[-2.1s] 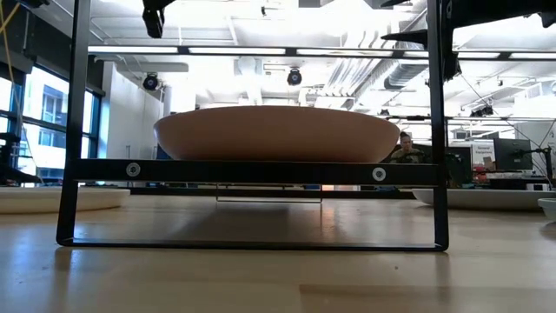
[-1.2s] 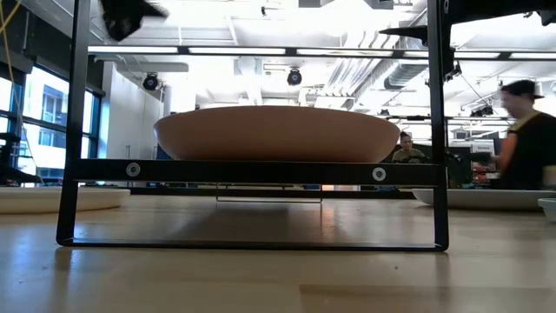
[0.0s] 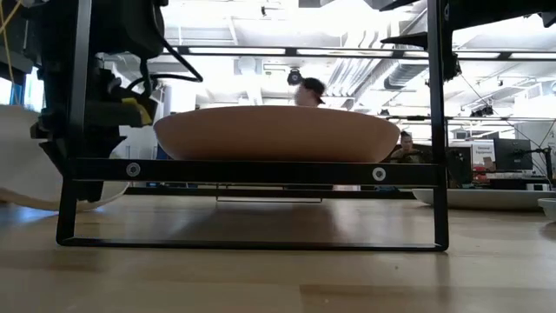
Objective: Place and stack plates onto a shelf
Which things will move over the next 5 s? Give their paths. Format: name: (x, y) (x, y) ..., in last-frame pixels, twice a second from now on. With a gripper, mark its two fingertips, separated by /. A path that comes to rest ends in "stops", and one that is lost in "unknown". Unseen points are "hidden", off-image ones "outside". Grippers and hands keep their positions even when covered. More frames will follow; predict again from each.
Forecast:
cream plate: (48, 159) (53, 188) (55, 200) (57, 200) (78, 178) (150, 101) (230, 31) (269, 50) (292, 60) (283, 72) hidden
robot's left gripper: (87, 198)/(95, 200) (86, 192)/(94, 193) (94, 189)/(106, 188) (95, 207)/(105, 208) (97, 189)/(97, 189) (146, 59)/(146, 59) outside (202, 53)/(202, 53) (199, 53)/(199, 53) (185, 56)/(181, 56) (179, 51)/(166, 48)
robot's right gripper: (378, 13)/(380, 38) (379, 12)/(380, 37) (379, 13)/(380, 38) (379, 13)/(380, 38) (379, 17)/(381, 42) (379, 17)/(381, 42) (380, 22)/(383, 47) (382, 26)/(385, 52) stops

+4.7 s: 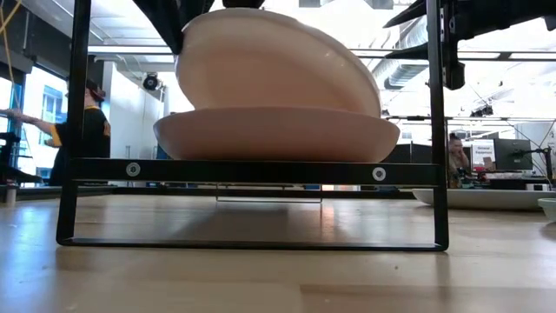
light grey plate: (486, 199) (486, 199) (486, 199) (486, 199) (486, 199) (487, 199) (487, 199) (488, 199) (454, 157) (394, 103) (327, 114)
robot's left gripper: (184, 55)/(180, 55) (194, 48)/(166, 43) outside outside outside outside outside outside outside outside outside
robot's right gripper: (381, 29)/(385, 54) (381, 29)/(385, 54) (380, 9)/(381, 36) (380, 4)/(380, 30) outside/(379, 23) (402, 95)/(415, 110) (453, 179)/(470, 180) (470, 205)/(478, 202) (456, 157)/(456, 157) (362, 55)/(362, 55) (300, 52)/(300, 52)

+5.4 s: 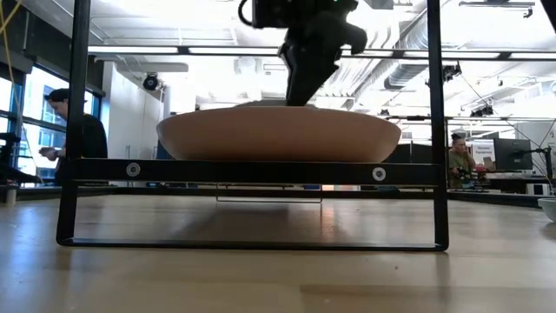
robot's left gripper: outside outside outside outside outside outside (82, 37)/(64, 10) outside outside outside outside
robot's right gripper: (291, 115)/(291, 115) (279, 117)/(279, 117) (290, 121)/(288, 120) (348, 82)/(347, 85) (353, 23)/(359, 46) outside/(345, 22) outside/(346, 23) outside/(346, 25) (344, 2)/(348, 29) stops

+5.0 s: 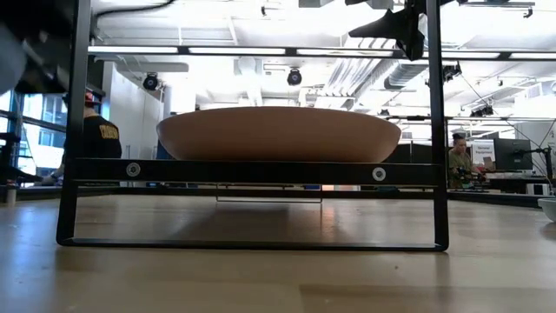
blue-grey plate: (3, 59) hidden (195, 22) (255, 82) (276, 119) hidden hidden hidden hidden hidden hidden
robot's left gripper: outside outside (185, 60)/(185, 60) (224, 99)/(224, 99) (242, 121)/(242, 121) (240, 122)/(243, 120) (237, 61)/(244, 52) outside outside outside outside
robot's right gripper: (345, 6)/(349, 33) (345, 13)/(350, 38) (344, 15)/(349, 40) outside/(344, 27) outside/(344, 26) outside/(344, 26) outside/(344, 25) outside/(341, 14) (414, 38)/(424, 64) outside outside

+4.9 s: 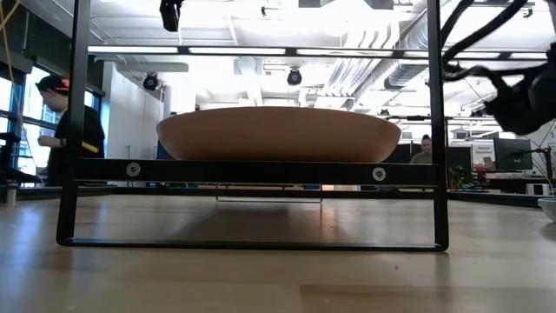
green plate: (553, 209) (552, 202) (515, 171) (424, 103) (333, 35) (305, 47) (293, 79) (280, 111) (278, 117) stops
robot's right gripper: outside outside outside (429, 64)/(429, 64) outside (406, 29)/(406, 29) (401, 24)/(400, 24) (393, 26)/(360, 29) (473, 63)/(444, 77) (438, 28)/(429, 49) outside

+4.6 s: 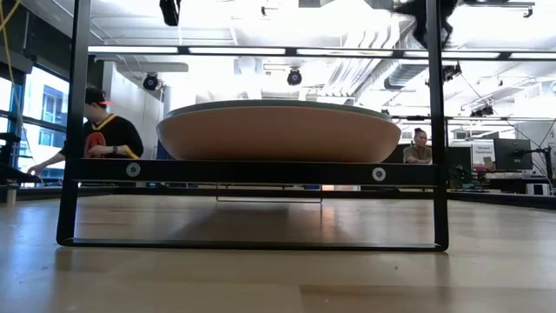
robot's left gripper: outside outside outside outside (142, 6)/(142, 6) (143, 36)/(143, 36) (145, 71)/(145, 71) stops
robot's right gripper: outside/(391, 14) outside outside outside outside outside outside outside (447, 14)/(447, 14) (452, 49)/(452, 49) (454, 71)/(454, 71)

